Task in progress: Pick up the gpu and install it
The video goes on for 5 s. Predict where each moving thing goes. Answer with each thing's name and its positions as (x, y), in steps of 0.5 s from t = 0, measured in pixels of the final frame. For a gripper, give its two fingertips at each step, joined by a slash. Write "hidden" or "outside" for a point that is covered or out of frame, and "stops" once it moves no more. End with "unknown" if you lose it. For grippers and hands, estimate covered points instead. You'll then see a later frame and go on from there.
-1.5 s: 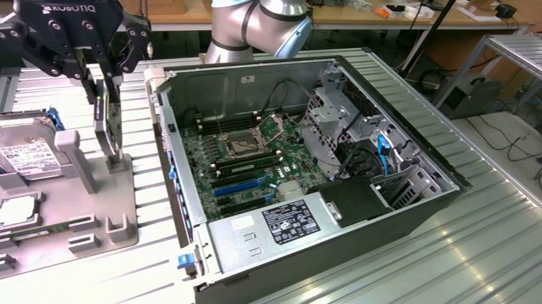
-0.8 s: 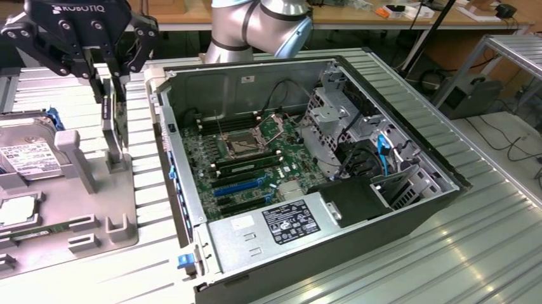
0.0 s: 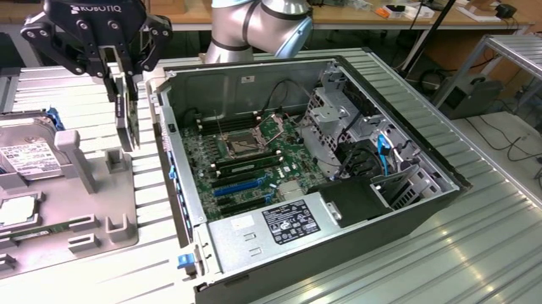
graphics card: (129, 111) (135, 110) (142, 109) (149, 108) (157, 107) (166, 105) (175, 103) (184, 102) (194, 101) (201, 99) (208, 98)
black Robotiq gripper: (114, 101)/(130, 100) (122, 101)/(138, 99) (129, 100)/(145, 98) (137, 99)/(153, 97) (146, 98)/(162, 96) (156, 97)/(171, 95) (166, 96)/(180, 95) (176, 95)/(189, 93) (185, 94)/(199, 92) (192, 93)/(206, 91) (200, 93)/(213, 91)

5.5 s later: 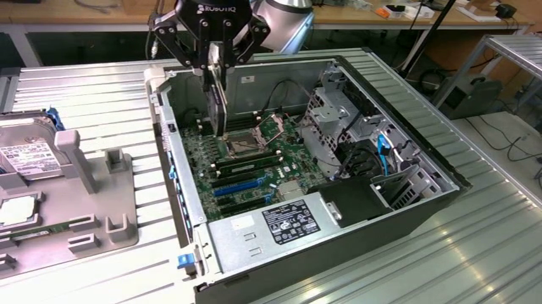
graphics card: (216, 97) (224, 96) (232, 95) (240, 94) (246, 93) (249, 92) stops
black Robotiq gripper: (208, 92)/(222, 90) (217, 91)/(230, 90) (225, 91)/(239, 89) (234, 90)/(247, 88) (240, 89)/(254, 88) (244, 89)/(257, 87) (248, 89)/(261, 87) stops

